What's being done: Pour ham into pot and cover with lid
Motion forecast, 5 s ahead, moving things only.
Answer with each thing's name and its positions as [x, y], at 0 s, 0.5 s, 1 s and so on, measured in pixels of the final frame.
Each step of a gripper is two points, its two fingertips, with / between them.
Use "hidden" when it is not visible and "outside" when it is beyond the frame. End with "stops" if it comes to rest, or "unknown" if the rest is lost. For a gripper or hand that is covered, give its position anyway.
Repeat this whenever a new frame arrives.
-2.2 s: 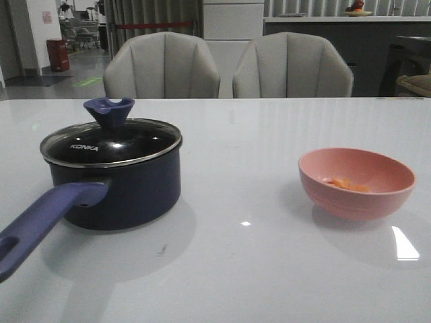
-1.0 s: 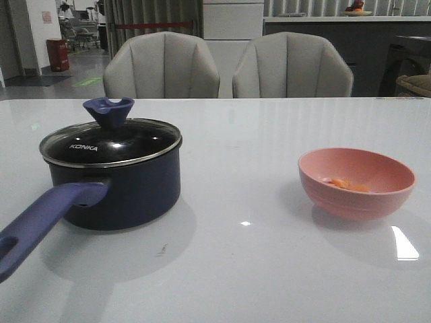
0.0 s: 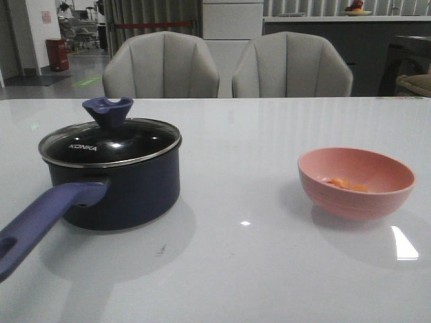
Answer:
glass lid with blue knob: [111, 139] [111, 139] [111, 139] [111, 139] [111, 139] [111, 139] [111, 139] [85, 136] [45, 130] [5, 126] [6, 153]
left gripper: outside outside [0, 30]/[53, 36] [24, 53]/[80, 58] [63, 89]/[126, 96] [79, 110]/[141, 116] [81, 120]/[139, 125] outside outside outside outside

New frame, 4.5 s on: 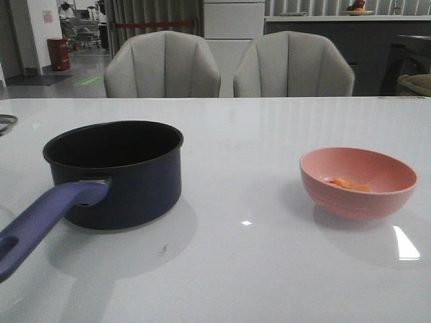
glass lid with blue knob: [5, 124] [6, 152] [7, 179] [8, 194] stops

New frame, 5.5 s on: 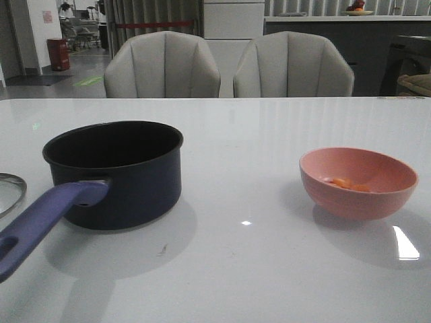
pink bowl: [357, 183] [358, 183] [356, 178] [327, 141] [216, 75] [141, 64] [107, 84] [85, 93] [104, 66] [151, 52] [273, 89]
orange ham slices: [349, 186] [350, 186] [348, 182] hidden [164, 59] [147, 81] [119, 116] [98, 143] hidden hidden hidden
right gripper: outside [405, 153]/[429, 156] [385, 178]/[416, 183] [356, 143]/[376, 151] [249, 77]/[269, 82] [174, 75]/[193, 78] [137, 108]/[153, 111] [113, 122]/[128, 128] [137, 78]/[154, 86] [185, 51]/[205, 59] [298, 90]/[319, 92]

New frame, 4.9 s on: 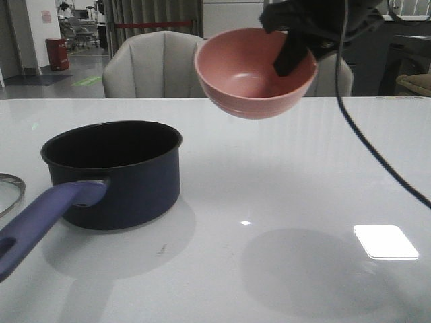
pink bowl: [256, 73] [326, 141] [331, 173] [333, 186] stops
right gripper: [281, 73]/[303, 75] [349, 143]/[370, 143] [349, 165]/[377, 161] outside outside outside outside outside outside outside outside

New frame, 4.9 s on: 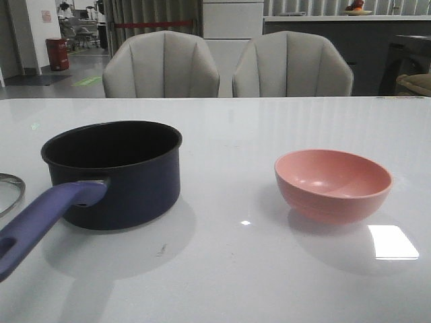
glass lid with blue knob: [8, 194] [8, 194] [8, 194] [8, 194] [9, 188] [12, 161] [25, 95] [99, 99] [103, 118] [97, 125] [100, 126]
left gripper: outside outside outside outside outside outside [0, 57]/[44, 62] [71, 71]/[120, 79] [77, 89]/[127, 100] [72, 96]/[121, 108] [76, 97]/[125, 109]

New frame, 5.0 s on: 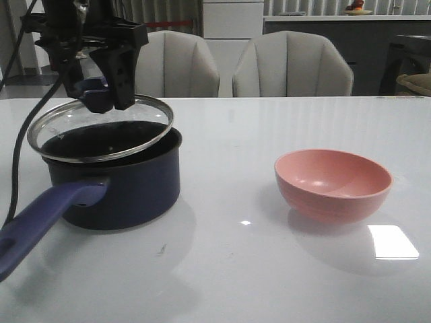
glass lid with blue knob: [100, 126] [100, 136] [110, 135] [110, 135] [110, 134] [108, 136] stops
left gripper: [75, 97]/[125, 108] [79, 107]/[127, 118] [88, 110]/[135, 120] [87, 110]/[135, 120] [87, 109]/[134, 120] [84, 111]/[133, 122] [78, 112]/[133, 125] [60, 70]/[121, 82] outside outside outside

